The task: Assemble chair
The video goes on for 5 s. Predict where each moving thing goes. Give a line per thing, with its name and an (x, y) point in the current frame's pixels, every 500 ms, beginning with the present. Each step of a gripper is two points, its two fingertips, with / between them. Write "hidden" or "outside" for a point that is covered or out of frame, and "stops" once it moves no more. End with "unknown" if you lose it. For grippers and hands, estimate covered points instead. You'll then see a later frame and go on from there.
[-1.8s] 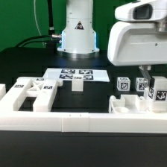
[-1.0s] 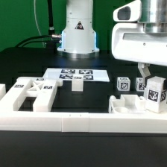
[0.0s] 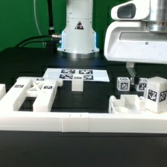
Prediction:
gripper: (140, 84)/outside (147, 86)/outside (150, 88)/outside (155, 87)/(166, 85) (152, 85)/outside (152, 85)/(166, 87) (154, 85)/(165, 88) (155, 85)/(163, 89) (147, 84)/outside (143, 86)/outside (143, 88)/outside

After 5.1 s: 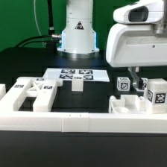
gripper: (143, 88)/outside (152, 88)/(166, 87) (151, 87)/outside (152, 87)/(166, 89) (158, 86)/(165, 90) (154, 84)/outside (147, 85)/outside (141, 87)/outside (142, 90)/outside (151, 89)/(165, 89) (149, 88)/(165, 90)

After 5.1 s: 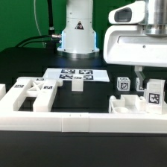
white chair leg: (155, 98) (155, 98) (156, 98) (156, 98) (156, 98) (156, 98) (156, 98) (154, 98) (146, 97) (139, 97) (139, 97)
white chair seat: (137, 108) (137, 108) (137, 108) (137, 108) (137, 108) (137, 108) (136, 108) (134, 107) (128, 106) (123, 106) (123, 106)
gripper: (149, 88)/(165, 90) (151, 88)/(165, 90) (153, 87)/(163, 91) (147, 86)/outside (142, 88)/outside (143, 91)/outside (146, 91)/outside (150, 91)/(165, 90) (139, 89)/(154, 91) (128, 86)/(155, 91) (106, 60)/(139, 62)

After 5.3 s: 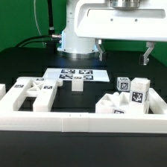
gripper: (108, 61)/(140, 63) (83, 59)/(113, 60) (74, 66)/(103, 66) (62, 78)/(89, 79) (66, 76)/(92, 76) (69, 76)/(94, 76) (68, 77)/(92, 79) (66, 80)/(91, 80) (66, 78)/(90, 78) (68, 81)/(92, 81) (67, 83)/(91, 83)

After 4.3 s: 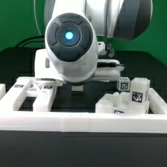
white chair leg: (78, 82) (78, 82) (78, 82) (83, 72) (86, 67) (88, 67) (89, 69) (90, 70) (95, 73) (105, 76) (106, 77)
gripper: (67, 80)/(92, 79) (67, 83)/(91, 83) (73, 83)/(84, 83) (75, 76)/(86, 76) (79, 69)/(91, 69) (83, 67)/(95, 67) (85, 67)/(97, 67) (84, 58)/(98, 59) (88, 57)/(102, 57) (97, 63)/(112, 63) (101, 63)/(116, 63)

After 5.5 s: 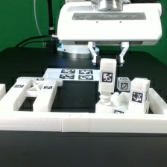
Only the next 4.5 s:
white chair leg: (108, 79) (108, 82) (109, 83) (108, 82) (111, 82) (107, 83) (108, 87) stops
gripper: (101, 65)/(116, 65) (102, 69)/(117, 69) (104, 69)/(118, 69) (103, 67)/(118, 68) (105, 68)/(120, 68) (101, 70)/(115, 70) (103, 75)/(117, 75) (103, 76)/(118, 76) (91, 67)/(123, 68) (87, 68)/(120, 69)

